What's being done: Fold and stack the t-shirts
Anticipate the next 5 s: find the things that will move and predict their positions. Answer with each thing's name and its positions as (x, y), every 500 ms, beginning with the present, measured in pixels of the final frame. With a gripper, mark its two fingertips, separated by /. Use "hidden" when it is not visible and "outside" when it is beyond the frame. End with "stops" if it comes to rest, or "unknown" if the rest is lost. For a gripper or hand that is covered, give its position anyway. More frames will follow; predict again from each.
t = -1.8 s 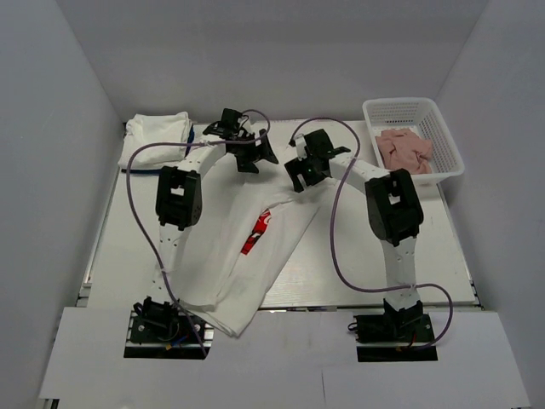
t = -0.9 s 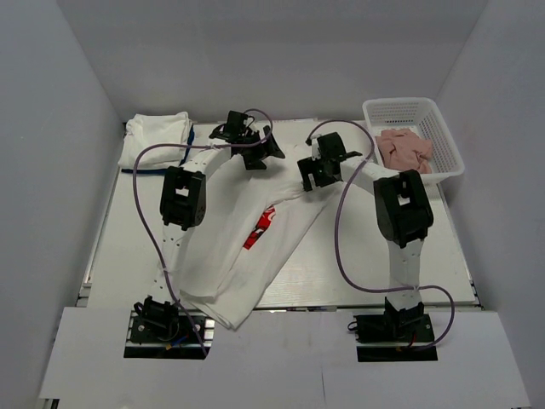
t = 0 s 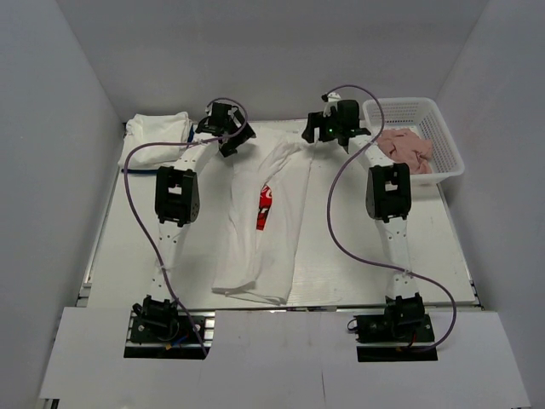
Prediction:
white t-shirt with red print: (263, 216) (260, 206) (260, 206) (260, 206) (260, 206) (260, 204) (264, 192) (267, 178) (267, 172) (267, 169) (267, 167)
robot's left gripper: (236, 150)/(253, 137) (226, 134)/(243, 122) (201, 191)/(224, 178) (208, 282)/(225, 271) (209, 287)/(216, 282) (212, 275)/(212, 275) (223, 243)/(223, 243) (231, 206)/(231, 206) (236, 171)/(236, 171) (237, 157)/(237, 157) (229, 162)/(248, 150)
robot's right gripper: (302, 136)/(320, 132) (299, 135)/(317, 129) (287, 239)/(303, 222) (276, 291)/(277, 263) (274, 294)/(273, 269) (272, 281)/(272, 277) (274, 267)/(274, 267) (280, 220)/(281, 220) (287, 185)/(287, 185) (290, 170)/(290, 170) (282, 174)/(299, 158)

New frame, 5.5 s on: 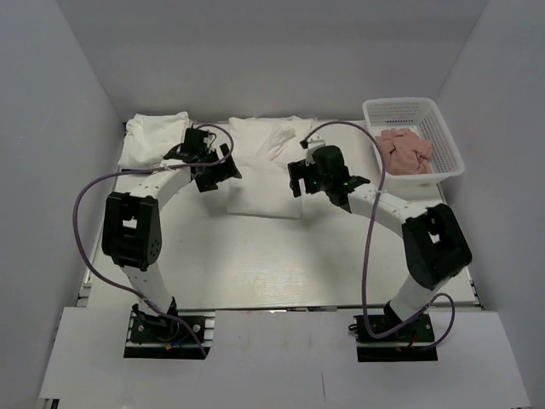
white t-shirt with red print: (267, 167) (267, 167) (267, 172) (266, 192) (266, 212) stops
robot's left gripper: (218, 187)/(240, 177) (225, 209)/(234, 204) (234, 208)/(234, 208) (230, 215)/(230, 215) (224, 196)/(224, 196) (230, 180)/(230, 180) (229, 170)/(229, 170) (235, 168)/(235, 168) (224, 169)/(245, 158) (222, 191)/(244, 187) (233, 198)/(243, 196)
robot's right gripper: (291, 184)/(313, 176) (292, 220)/(311, 210) (296, 216)/(299, 215) (301, 220)/(301, 220) (308, 217)/(308, 217) (308, 208)/(308, 208) (302, 194)/(302, 194) (303, 186)/(303, 186) (296, 182)/(316, 181) (302, 186)/(322, 183) (304, 188)/(325, 183)

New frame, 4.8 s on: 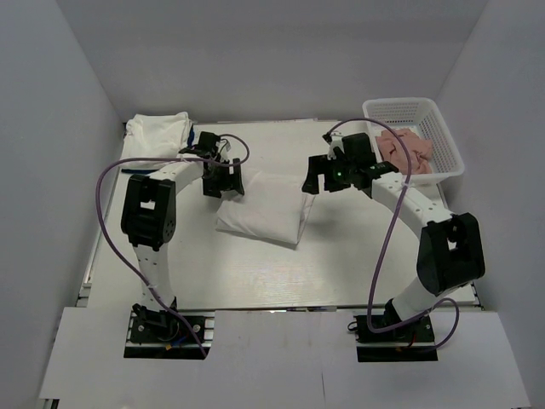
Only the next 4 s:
white t-shirt with red print: (265, 207) (269, 210) (245, 169) (213, 149) (191, 124) (173, 122) (165, 130) (161, 131) (159, 133)
robot's left gripper: (222, 196)/(243, 193) (242, 199)/(245, 198) (225, 147)/(228, 148) (195, 121)/(198, 122) (169, 101)/(172, 102) (140, 99)/(144, 99) (126, 114)/(129, 114) (109, 119)/(133, 116) (119, 119)/(144, 111)
robot's right gripper: (303, 188)/(324, 184) (308, 190)/(330, 186) (315, 193)/(338, 189) (315, 193)/(338, 188) (315, 191)/(338, 186) (305, 186)/(327, 181) (300, 188)/(321, 184) (296, 186)/(316, 182) (296, 184)/(316, 180)

